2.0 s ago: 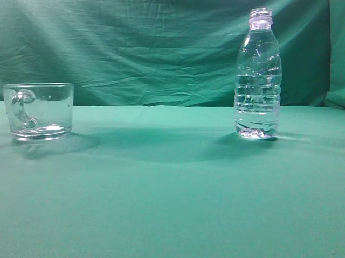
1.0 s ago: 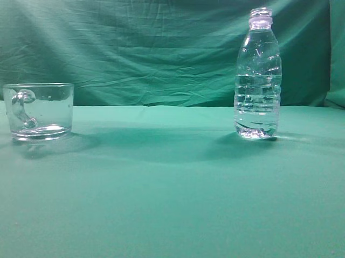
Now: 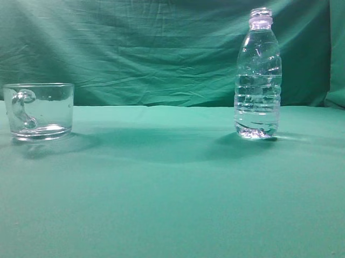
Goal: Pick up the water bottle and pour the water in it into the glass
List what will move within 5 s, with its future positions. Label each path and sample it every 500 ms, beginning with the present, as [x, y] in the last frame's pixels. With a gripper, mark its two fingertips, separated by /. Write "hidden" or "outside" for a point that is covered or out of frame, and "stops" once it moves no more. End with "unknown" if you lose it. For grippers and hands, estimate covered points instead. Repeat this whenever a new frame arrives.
clear plastic water bottle: [258, 75] [258, 75] [258, 75] [258, 75] [258, 75] [257, 76] [227, 43] [197, 9] [142, 37] [114, 63] [112, 63]
robot's right gripper: outside outside outside [260, 52]/[300, 56] [232, 85]/[267, 89] [235, 92]/[254, 94] [232, 83]/[243, 84] [188, 26]/[199, 25] [135, 53]/[144, 48] [119, 88]/[125, 79] [125, 81]/[127, 70]

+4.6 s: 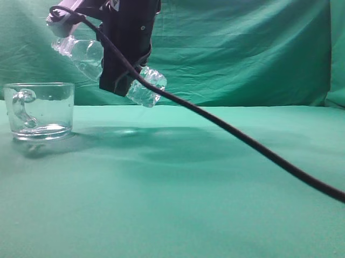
clear plastic water bottle: [109, 69] [112, 61] [115, 53] [115, 49] [115, 45] [125, 34] [139, 18] [159, 5] [218, 7] [277, 9] [279, 47]
robot's right gripper: [122, 89]/[126, 80] [125, 78]/[126, 67] [131, 67]/[130, 56] [132, 61]/[129, 49] [133, 57]/[129, 45] [132, 57]/[129, 45] [131, 84]/[135, 75] [150, 7]/[162, 5] outside [273, 17]/[285, 20] [253, 74]/[264, 75]

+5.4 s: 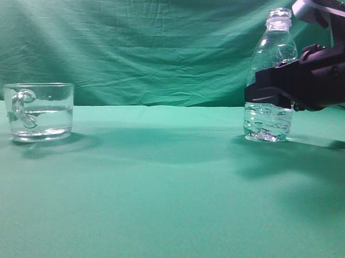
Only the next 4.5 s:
robot's right gripper: [250, 97]/[260, 98] [244, 99]/[267, 101] [246, 20]/[279, 29] outside outside stops

